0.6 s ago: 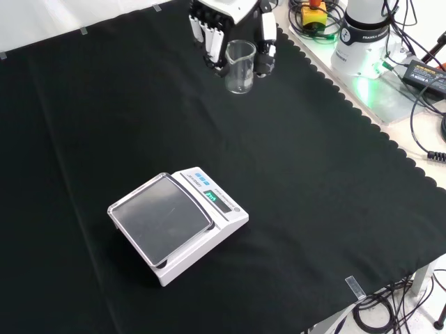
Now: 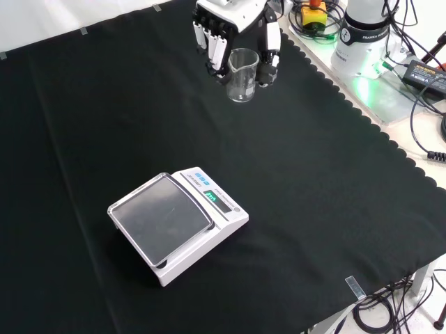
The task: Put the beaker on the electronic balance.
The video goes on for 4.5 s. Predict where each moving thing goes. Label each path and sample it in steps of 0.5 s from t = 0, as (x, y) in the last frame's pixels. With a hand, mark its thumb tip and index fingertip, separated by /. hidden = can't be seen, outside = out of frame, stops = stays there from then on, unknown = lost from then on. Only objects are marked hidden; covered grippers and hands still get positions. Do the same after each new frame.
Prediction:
clear glass beaker: (242, 75) (228, 106) (206, 132) (156, 144) (107, 155) (123, 168) (148, 192) (146, 193) (143, 194) (141, 194)
five-fingered robot hand: (262, 81)/(224, 79) (247, 113)/(208, 111) (225, 141)/(185, 138) (175, 151)/(132, 147) (125, 162)/(79, 157) (142, 175)/(98, 172) (163, 200)/(130, 202) (169, 198)/(124, 207) (175, 196)/(118, 211) (179, 195)/(114, 215)

